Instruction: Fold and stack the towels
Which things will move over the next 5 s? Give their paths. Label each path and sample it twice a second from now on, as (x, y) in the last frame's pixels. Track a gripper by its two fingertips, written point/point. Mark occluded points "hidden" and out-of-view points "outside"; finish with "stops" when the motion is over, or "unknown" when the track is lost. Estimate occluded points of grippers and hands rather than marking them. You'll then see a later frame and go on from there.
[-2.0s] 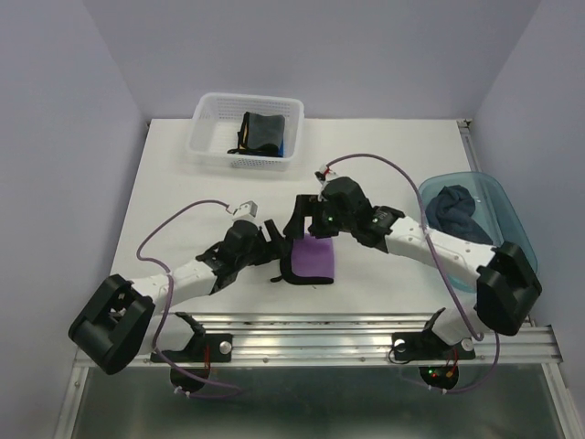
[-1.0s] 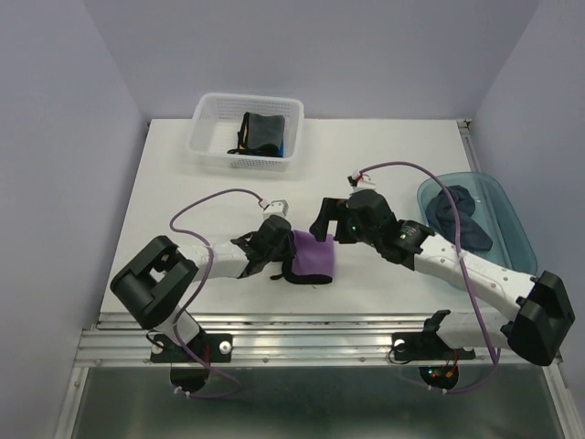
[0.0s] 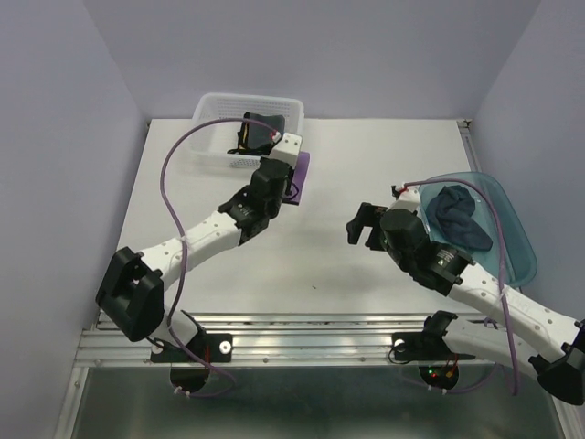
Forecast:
purple towel with black trim: (291, 178) (282, 134) (278, 121) (277, 128) (273, 130) (269, 132) stops
robot's left gripper: (281, 167)/(281, 167) (265, 102)/(265, 102) (271, 110)/(271, 110) (275, 114)/(275, 114) (256, 119)/(256, 119) (247, 124)/(258, 125) (232, 119)/(257, 118) (231, 101)/(262, 100) (245, 208)/(271, 205) (244, 203)/(269, 200) (240, 208)/(266, 204)
robot's right gripper: (347, 224)/(378, 227) (352, 222)/(384, 227) (353, 223)/(385, 228) (354, 223)/(386, 227) (353, 224)/(386, 228) (353, 225)/(385, 229) (353, 225)/(385, 229) (404, 197)/(435, 213) (442, 208)/(468, 228) (441, 211)/(465, 230) (449, 216)/(449, 216)

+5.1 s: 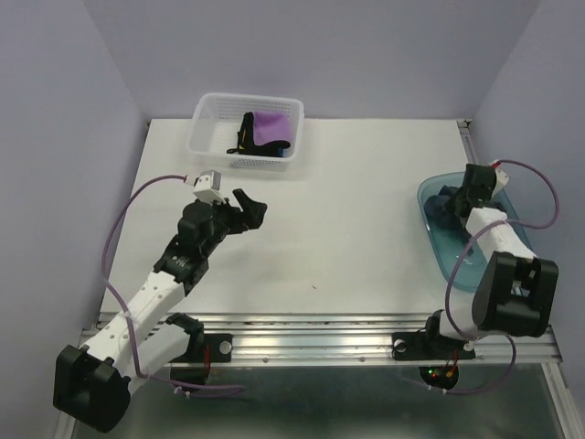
dark blue towel: (452, 209) (389, 167) (333, 241) (333, 242) (333, 242) (333, 242) (328, 244) (319, 246) (299, 262) (310, 258) (314, 240)
robot's left gripper: (239, 208)/(265, 205) (238, 209)/(263, 205) (232, 219)/(257, 211) (253, 252)/(278, 246) (271, 245)/(289, 244) (278, 246)/(280, 245) (277, 250)/(278, 250) (280, 242)/(280, 242) (269, 224)/(269, 224) (268, 226)/(269, 226) (267, 196)/(268, 196)
robot's right gripper: (456, 208)/(456, 208) (394, 158)/(394, 158) (369, 212)/(399, 216) (357, 256)/(386, 259) (348, 272)/(378, 278) (346, 279)/(376, 283) (341, 285)/(366, 287) (345, 271)/(345, 271) (338, 254)/(338, 254) (346, 238)/(346, 238) (361, 201)/(361, 201)

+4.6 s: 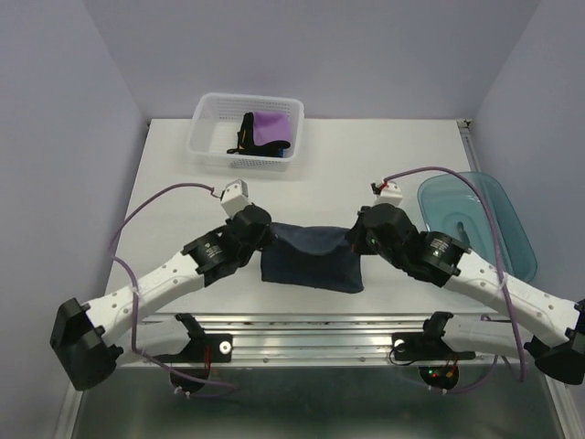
dark blue towel: (312, 257) (315, 237) (316, 230) (316, 234) (316, 236) stops
robot's left gripper: (268, 225)/(269, 225) (270, 193)/(271, 193) (273, 196)/(273, 195) (271, 222)/(271, 222) (274, 228)/(274, 228) (270, 234)/(270, 234) (270, 241)/(272, 241) (259, 248)/(275, 240) (254, 240)/(275, 232) (262, 235)/(267, 233) (269, 235)/(269, 235)
robot's right gripper: (348, 232)/(348, 232) (361, 202)/(361, 202) (360, 199)/(360, 199) (362, 218)/(362, 218) (363, 233)/(363, 233) (362, 239)/(362, 239) (362, 243)/(362, 243) (355, 243)/(371, 248) (359, 245)/(375, 250) (360, 242)/(369, 245) (361, 241)/(361, 241)

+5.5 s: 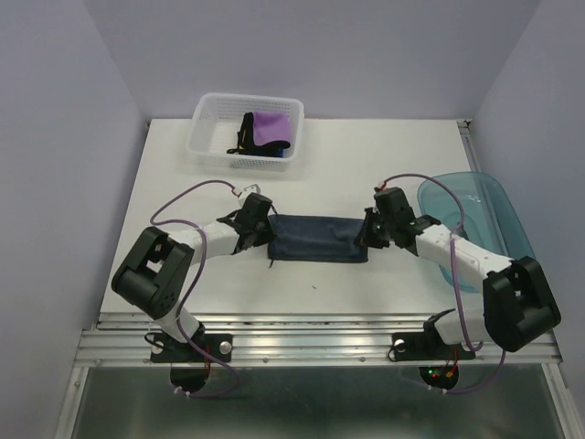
dark blue towel: (318, 239) (319, 240) (319, 240) (318, 240) (310, 240) (298, 240) (295, 240) stops
robot's left gripper: (272, 236)/(272, 236) (268, 238)/(268, 238) (268, 238)/(268, 238) (269, 238)/(269, 238) (270, 238)/(270, 238) (269, 237)/(269, 237) (269, 238)/(269, 238) (269, 238)/(269, 238) (269, 238)/(269, 238) (264, 242)/(265, 242) (250, 247)/(265, 240)
robot's right gripper: (357, 241)/(357, 241) (368, 248)/(375, 250) (365, 250)/(371, 251) (365, 247)/(365, 247) (343, 240)/(343, 240) (296, 236)/(296, 236) (279, 243)/(279, 243) (276, 246)/(276, 246) (274, 245)/(274, 245) (270, 248)/(278, 245) (273, 234)/(294, 227)

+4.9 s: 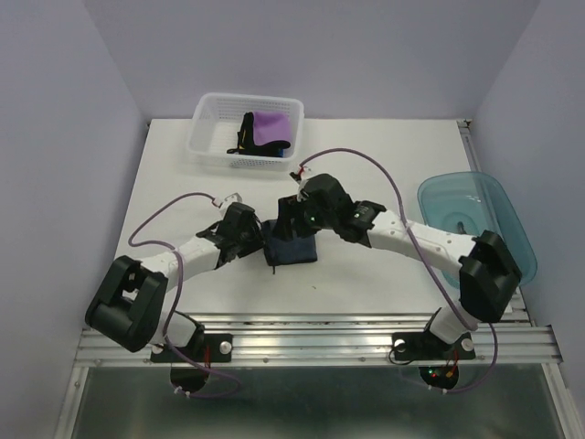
dark blue towel: (291, 241) (291, 241) (291, 240) (292, 235) (290, 217) (283, 181) (279, 128) (282, 113) (281, 118) (273, 123) (264, 123)
robot's left gripper: (253, 246)/(265, 241) (249, 242)/(272, 232) (263, 236)/(274, 233) (275, 230)/(275, 230) (279, 198)/(279, 198) (281, 167)/(281, 167) (277, 116)/(277, 116) (279, 100)/(279, 100) (280, 99)/(280, 99) (265, 109)/(265, 109) (248, 114)/(248, 114)
robot's right gripper: (271, 235)/(289, 228) (297, 236)/(325, 230) (307, 235)/(337, 231) (316, 233)/(346, 229) (340, 228)/(372, 231) (348, 225)/(379, 230) (353, 228)/(385, 232) (358, 228)/(389, 233) (359, 231)/(390, 235) (360, 236)/(391, 240) (361, 239)/(392, 242)

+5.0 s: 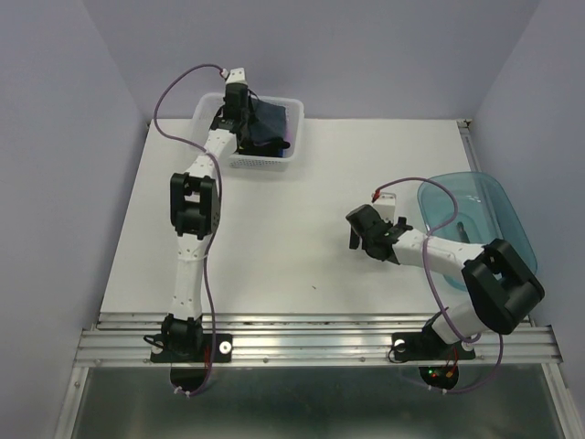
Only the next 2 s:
robot's left gripper: (248, 114)/(248, 114) (229, 117)/(252, 110) (255, 99)/(255, 99) (271, 133)/(271, 133) (270, 137)/(270, 137)

